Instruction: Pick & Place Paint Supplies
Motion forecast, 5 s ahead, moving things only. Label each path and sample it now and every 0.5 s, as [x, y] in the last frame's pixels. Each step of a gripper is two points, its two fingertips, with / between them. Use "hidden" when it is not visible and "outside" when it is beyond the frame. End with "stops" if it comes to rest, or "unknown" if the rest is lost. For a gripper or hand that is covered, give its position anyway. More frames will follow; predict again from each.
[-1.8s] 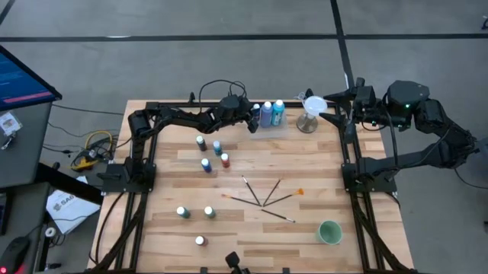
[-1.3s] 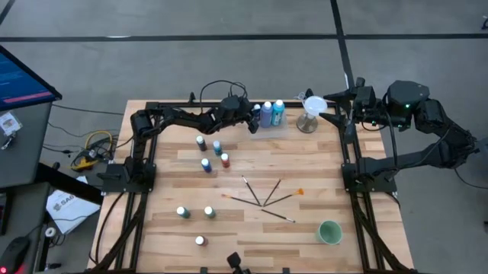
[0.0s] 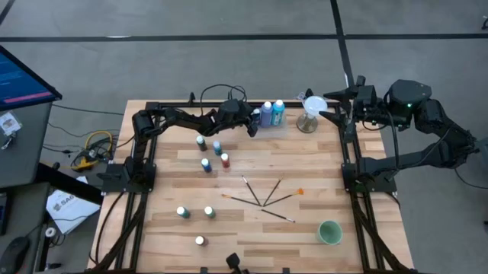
robot's left gripper: [259, 114]/[259, 114] [256, 110]/[260, 114] [246, 105]/[252, 113] [206, 112]/[215, 119] [193, 126]/[202, 134] [195, 134]/[203, 142] [195, 132]/[202, 140] [196, 136]/[202, 145] stops

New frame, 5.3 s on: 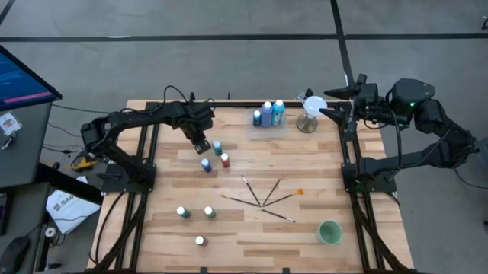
robot's left gripper: [200, 140]/[200, 140] [200, 141]/[200, 141] [204, 136]/[204, 136] [214, 118]/[214, 118] [238, 114]/[238, 114] [250, 111]/[250, 111] [254, 114]/[254, 114] [254, 115]/[254, 115] stops

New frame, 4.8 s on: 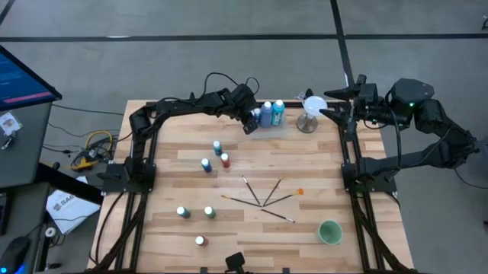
robot's left gripper: [252, 117]/[252, 117] [252, 116]/[253, 118] [249, 110]/[251, 113] [225, 93]/[230, 102] [215, 92]/[220, 101] [225, 120]/[229, 128] [217, 130]/[221, 137] [216, 140]/[220, 147] [214, 140]/[218, 148] [216, 142]/[219, 148] [218, 147]/[218, 147]
robot's right gripper: [319, 109]/[324, 94] [319, 109]/[324, 94] [319, 109]/[324, 94] [331, 102]/[336, 86] [344, 115]/[345, 107] [315, 139]/[315, 139] [309, 151]/[309, 150] [307, 154]/[307, 154] stops

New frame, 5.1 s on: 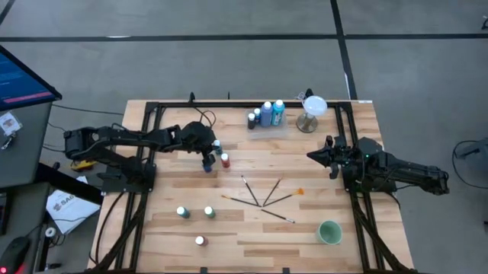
small teal paint bottle: [217, 147] [223, 139] [232, 123] [245, 114] [258, 118] [263, 121] [263, 123] [261, 123] [258, 123] stops
robot's left gripper: [218, 147]/[218, 147] [223, 140]/[223, 140] [231, 119]/[231, 119] [248, 112]/[248, 112] [262, 117]/[262, 117] [265, 121]/[265, 121] [263, 124]/[263, 124] [263, 121]/[263, 121] [260, 122]/[260, 122] stops

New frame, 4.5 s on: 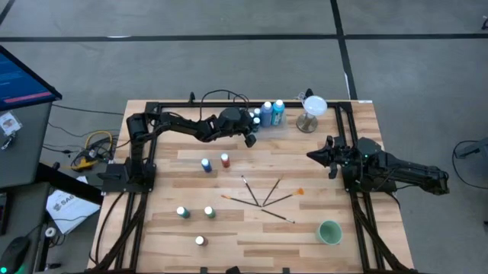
small blue paint bottle: [207, 165] [207, 165] [207, 165] [207, 165] [207, 165] [207, 165] [207, 165] [207, 165] [207, 164] [208, 163] [214, 157]
robot's left gripper: [258, 124]/[258, 124] [258, 123]/[258, 123] [259, 121]/[259, 122] [260, 121]/[260, 121] [260, 121]/[261, 123] [251, 116]/[254, 122] [214, 140]/[218, 151] [205, 157]/[210, 167] [205, 160]/[208, 166] [208, 167]/[208, 167] [212, 155]/[212, 155]

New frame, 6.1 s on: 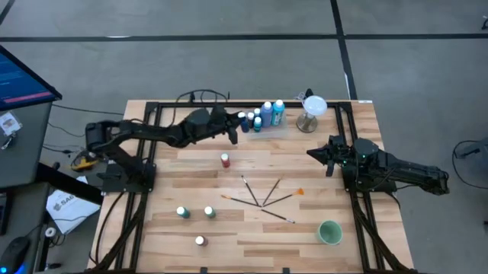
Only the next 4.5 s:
robot's left gripper: [245, 117]/[245, 117] [255, 120]/[255, 120] [254, 118]/[254, 118] [255, 120]/[255, 120] [255, 123]/[255, 123] [255, 123]/[255, 124] [251, 119]/[253, 123] [225, 141]/[227, 152] [225, 153]/[228, 164] [224, 156]/[226, 162]

